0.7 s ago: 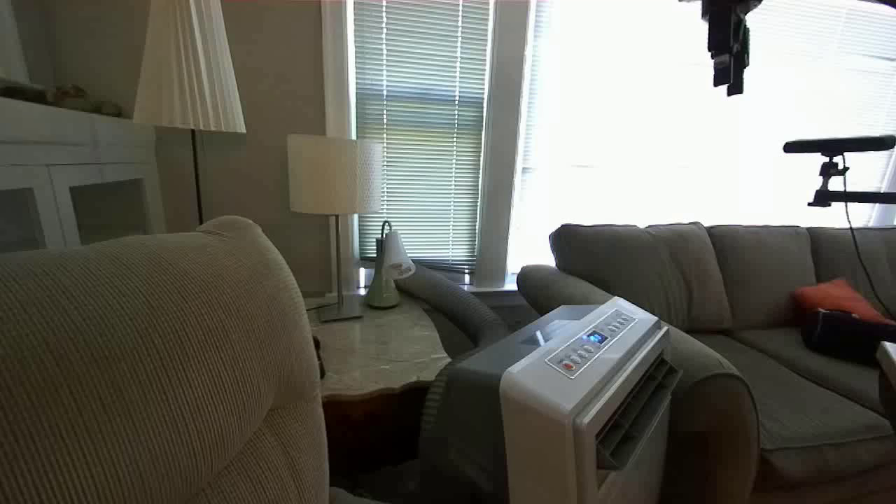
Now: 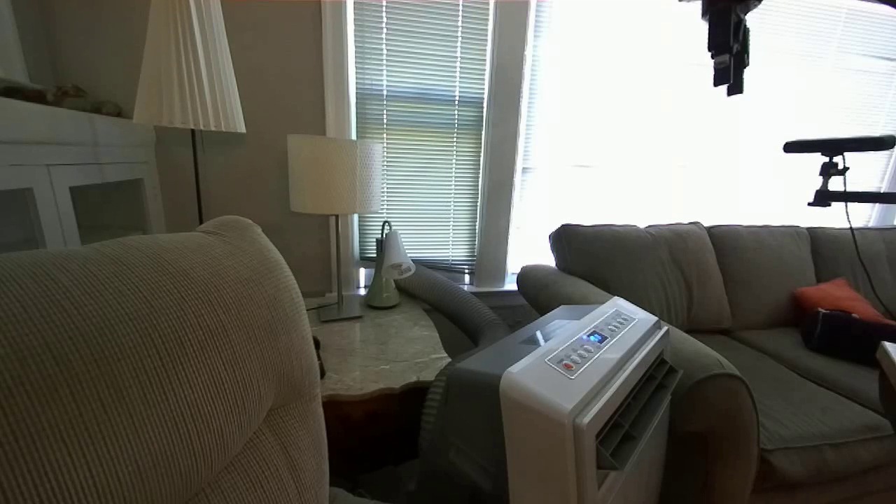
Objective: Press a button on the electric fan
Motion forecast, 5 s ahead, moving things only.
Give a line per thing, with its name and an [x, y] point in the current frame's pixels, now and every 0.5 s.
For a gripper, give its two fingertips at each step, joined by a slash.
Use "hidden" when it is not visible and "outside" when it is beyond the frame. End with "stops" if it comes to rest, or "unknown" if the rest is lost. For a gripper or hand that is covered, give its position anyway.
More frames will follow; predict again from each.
gripper: [735, 95]/[723, 87] [732, 101]/[719, 94] [706, 135]/[689, 132] [695, 178]/[676, 179] [676, 209]/[657, 213] [669, 224]/[650, 230] [666, 233]/[647, 239] [650, 260]/[641, 264] [627, 279]/[627, 279] [620, 296]/[620, 296] [619, 309]/[619, 309]

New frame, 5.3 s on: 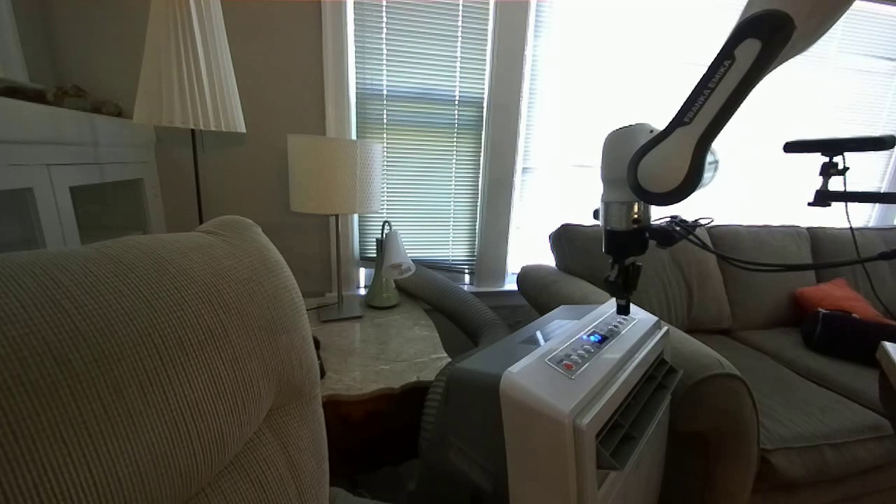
gripper: [624, 315]/[624, 315] [625, 317]/[625, 317] [627, 319]/[626, 320] [628, 321]/[628, 321] [627, 322]/[627, 322] [627, 322]/[627, 322] [628, 322]/[628, 323] [637, 301]/[635, 304] [663, 268]/[654, 278] [673, 248]/[658, 261] [674, 248]/[659, 262]

